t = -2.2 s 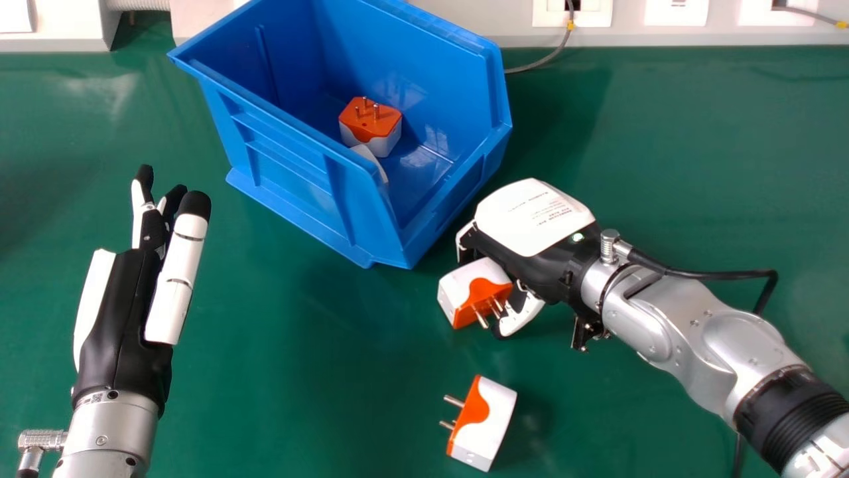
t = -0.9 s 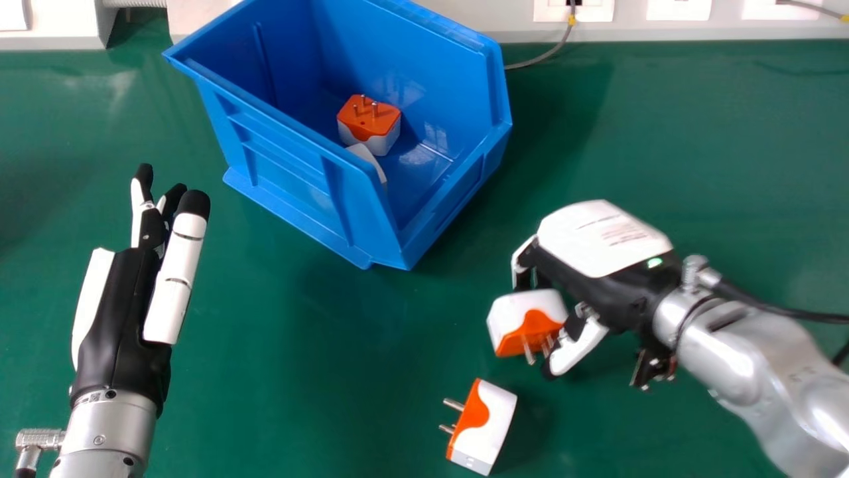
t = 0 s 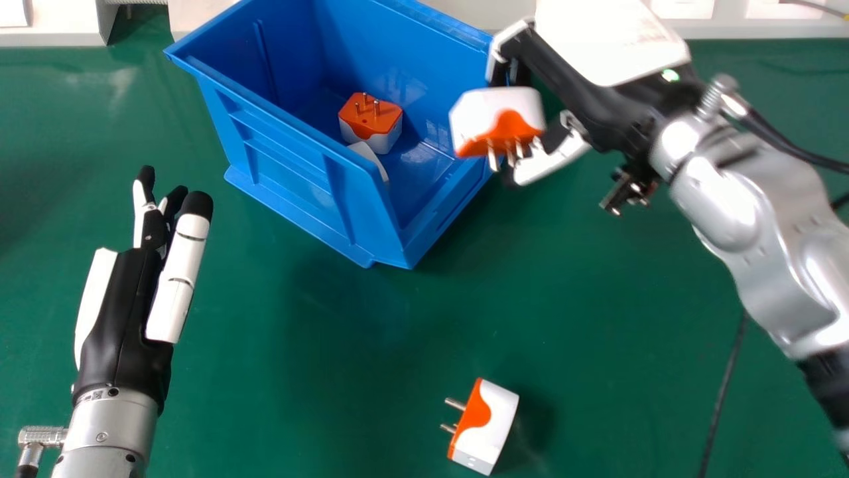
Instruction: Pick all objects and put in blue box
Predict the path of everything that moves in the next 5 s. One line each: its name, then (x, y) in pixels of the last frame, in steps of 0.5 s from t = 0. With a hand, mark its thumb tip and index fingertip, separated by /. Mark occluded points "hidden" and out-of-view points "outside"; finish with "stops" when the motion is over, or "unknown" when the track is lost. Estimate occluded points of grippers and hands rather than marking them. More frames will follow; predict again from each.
white and orange plug adapter: (497, 123) (413, 96) (377, 100) (378, 108) (383, 136) (390, 168) stops
left robot hand: (199, 199)/(147, 173) (198, 206)/(145, 178) (195, 214)/(142, 183) (198, 218)/(146, 187) (203, 215)/(150, 182) (209, 211)/(153, 176) (209, 211)/(156, 181) (207, 222)/(156, 194) (204, 240)/(153, 208) (200, 249)/(148, 216) (196, 250)/(144, 217)
right robot hand: (512, 179)/(496, 85) (432, 147)/(411, 57) (406, 147)/(381, 64) (402, 144)/(377, 76) (400, 133)/(380, 66) (398, 119)/(384, 51) (447, 132)/(422, 16) (510, 217)/(513, 73) (522, 361)/(546, 216) (516, 451)/(512, 305) (509, 477)/(481, 331)

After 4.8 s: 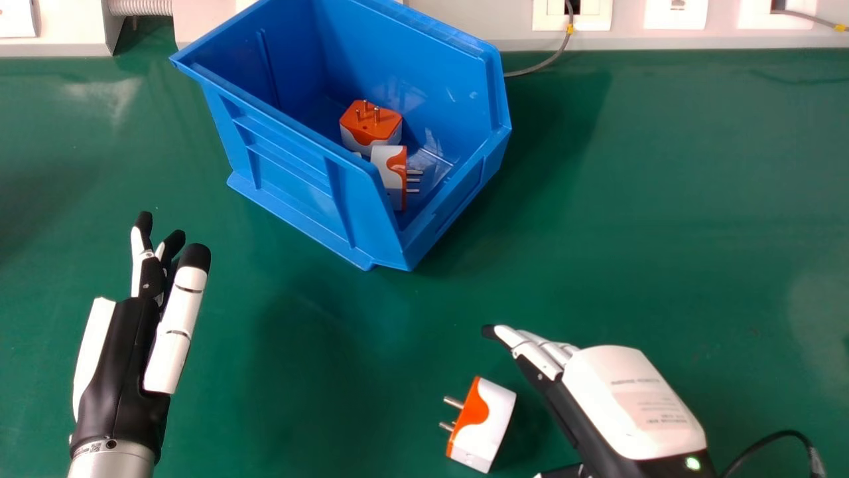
white and orange plug adapter: (482, 424) (482, 424) (482, 424) (478, 421) (480, 418) (477, 414) (471, 394) (467, 385) (468, 382) (484, 370) (516, 305)
left robot hand: (196, 251)/(145, 218) (196, 250)/(143, 216) (195, 247)/(143, 214) (194, 238)/(143, 204) (190, 234)/(138, 203) (191, 229)/(140, 199) (196, 216)/(147, 186) (200, 208)/(154, 183) stops
right robot hand: (520, 477)/(488, 331) (494, 477)/(470, 332) (475, 477)/(463, 340) (462, 477)/(459, 335) (471, 474)/(462, 336) (466, 470)/(459, 333) (466, 447)/(450, 315) (470, 443)/(438, 344) (478, 439)/(449, 351) (493, 427)/(467, 335) (516, 365)/(501, 270)

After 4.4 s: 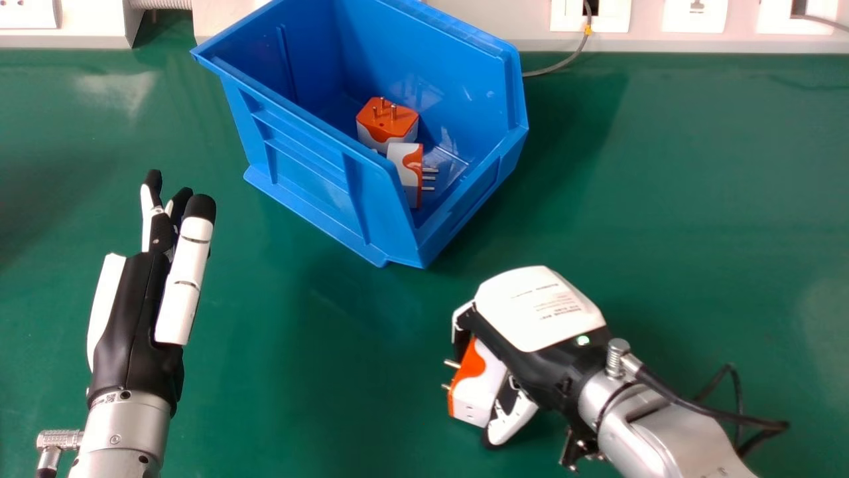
white and orange plug adapter: (478, 382) (510, 318) (542, 254) (521, 204) (464, 165) (407, 125) (351, 119) (306, 133) hidden hidden hidden
left robot hand: (202, 202)/(153, 177) (201, 204)/(153, 178) (201, 206)/(153, 180) (202, 215)/(154, 188) (204, 229)/(155, 200) (206, 243)/(157, 212) (210, 251)/(161, 218) (214, 252)/(166, 217) (216, 245)/(165, 210) (221, 236)/(169, 205) (220, 227)/(169, 198)
right robot hand: (488, 439)/(460, 348) (511, 378)/(494, 283) (535, 316)/(528, 218) (515, 265)/(507, 169) (467, 221)/(450, 129) (419, 178)/(393, 89) (392, 151)/(368, 74) (386, 135)/(366, 71) (391, 114)/(373, 46) (386, 72)/(396, 0) (470, 139)/(496, 36)

